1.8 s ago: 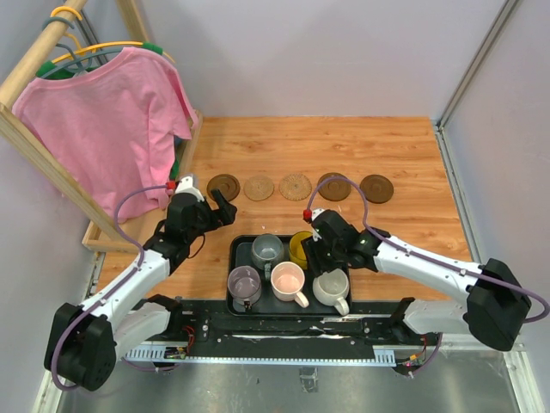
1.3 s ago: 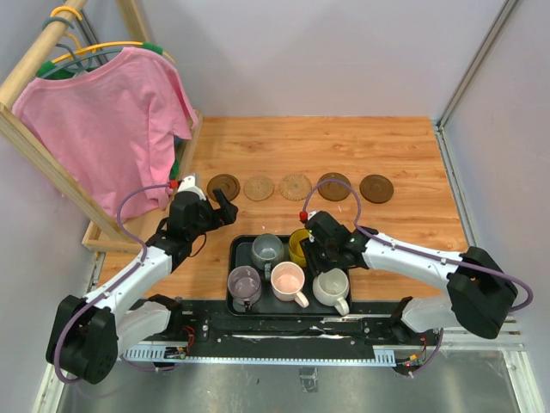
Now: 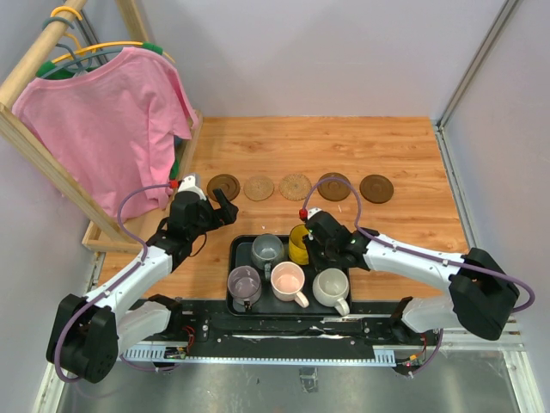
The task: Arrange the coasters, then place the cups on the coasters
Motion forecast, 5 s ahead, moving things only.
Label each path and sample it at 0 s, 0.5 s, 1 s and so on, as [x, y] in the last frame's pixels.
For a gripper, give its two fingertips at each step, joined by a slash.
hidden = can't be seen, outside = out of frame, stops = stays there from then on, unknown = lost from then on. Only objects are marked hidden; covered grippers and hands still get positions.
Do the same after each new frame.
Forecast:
yellow glass mug: [303, 245] [324, 223] [354, 191] [378, 175] [383, 170] [381, 172] [380, 175] [380, 176] stops
robot's left gripper: [212, 215]/[236, 207] [212, 214]/[236, 207] [212, 206]/[237, 199] [215, 199]/[240, 193] stops
robot's right gripper: [311, 264]/[314, 262] [320, 250]/[323, 248] [358, 214]/[362, 213] [378, 195]/[381, 195] [383, 187]/[386, 188] [378, 193]/[382, 193] [377, 193]/[381, 194] [377, 194]/[381, 194] [378, 197]/[382, 197] [377, 199]/[381, 199] [372, 196]/[386, 197]

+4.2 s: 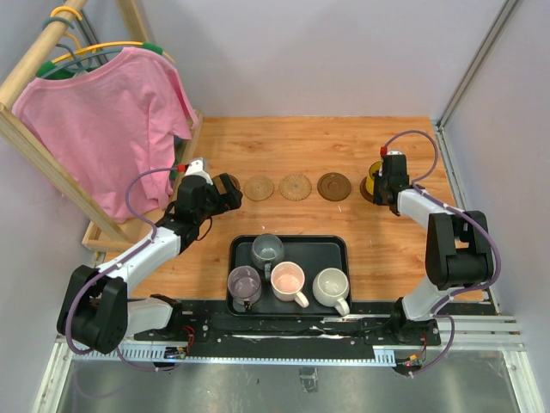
white mug: [332, 288] [332, 288] [332, 288] [332, 288] [332, 288] [332, 288] [332, 288] [332, 288] [330, 288] [332, 286] [338, 257]
robot's right gripper: [378, 198]/[381, 198] [376, 198]/[382, 198] [369, 196]/[387, 198] [362, 195]/[388, 198] [343, 249]/[367, 243] [334, 293]/[359, 282] [330, 308]/[355, 296] [334, 309]/[350, 303] [337, 308]/[342, 307] [340, 305]/[344, 303] [344, 276]/[349, 274]

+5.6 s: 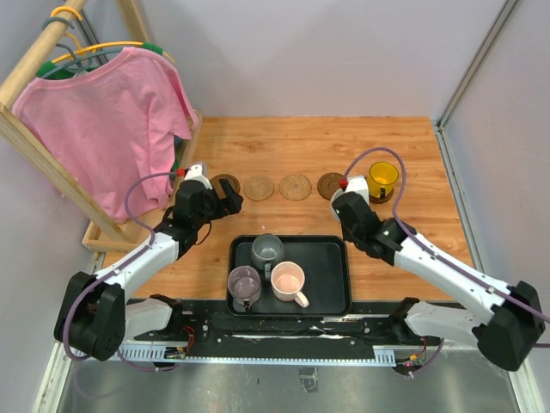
white mug: [346, 206] [339, 177] stops
robot's right gripper: [348, 225]/[353, 224] [339, 195]/[344, 195] [334, 191]/[338, 190] [336, 190]/[340, 190] [334, 192]/[339, 192] [334, 191]/[338, 191] [335, 192]/[339, 192] [330, 192]/[345, 192] [325, 196]/[349, 195] [314, 244]/[338, 233] [301, 292]/[322, 273]

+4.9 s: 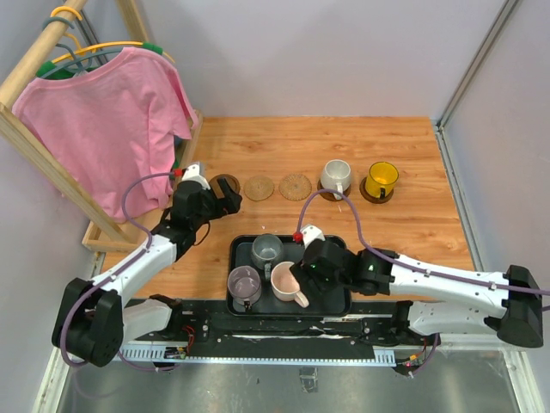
pink mug: [289, 283] [289, 283] [288, 281] [299, 274] [304, 235] hidden [292, 171] [292, 174] [295, 174] stops
robot's left gripper: [216, 202]/[240, 196] [218, 212]/[242, 205] [220, 213]/[244, 207] [220, 215]/[244, 209] [220, 215]/[244, 209] [219, 216]/[243, 210] stops
robot's right gripper: [302, 289]/[323, 271] [299, 298]/[315, 284] [300, 299]/[308, 292] [307, 297]/[310, 295] [318, 266]/[322, 265] [308, 210]/[312, 209] [294, 189]/[298, 189] [295, 196]/[298, 195] stops

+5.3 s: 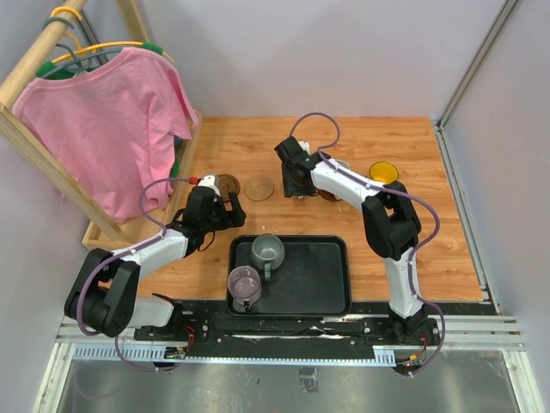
robot's left gripper: [220, 218]/[245, 214] [220, 218]/[245, 214] [220, 217]/[245, 213] [220, 217]/[245, 213] [220, 217]/[245, 213] [219, 211]/[244, 208] [238, 228]/[264, 232] [248, 249]/[274, 257] [251, 263]/[277, 272] [257, 265]/[270, 270] [263, 263]/[268, 265]
robot's right gripper: [292, 196]/[305, 194] [290, 202]/[306, 200] [288, 200]/[303, 199] [285, 202]/[300, 200] [284, 203]/[299, 201] [286, 208]/[310, 205] [300, 214]/[330, 210] [312, 215]/[344, 212] [314, 215]/[345, 212] [314, 215]/[346, 213] [312, 219]/[343, 216]

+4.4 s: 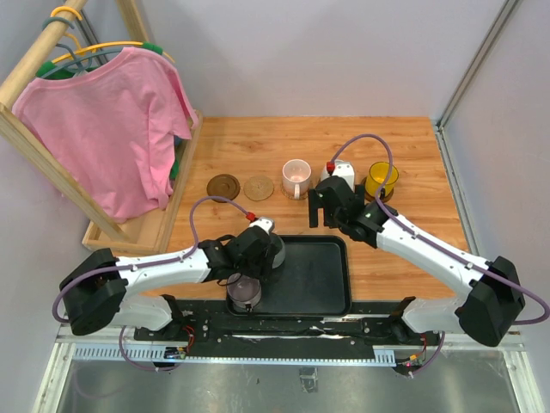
grey mug: [269, 252] [271, 249] [272, 234] [268, 199] [257, 182] hidden hidden [260, 177] [260, 178] [260, 178] hidden
robot's left gripper: [254, 265]/[271, 271] [263, 263]/[268, 265] [257, 254]/[261, 256] [267, 211]/[273, 212] [242, 194]/[247, 194] [248, 188]/[252, 187] [252, 195]/[257, 194] [253, 194]/[258, 193] stops
robot's right gripper: [314, 215]/[346, 212] [312, 219]/[343, 216] [316, 218]/[347, 216] [326, 222]/[358, 221] [332, 221]/[365, 221] [331, 223]/[363, 222] [330, 225]/[361, 223] stops

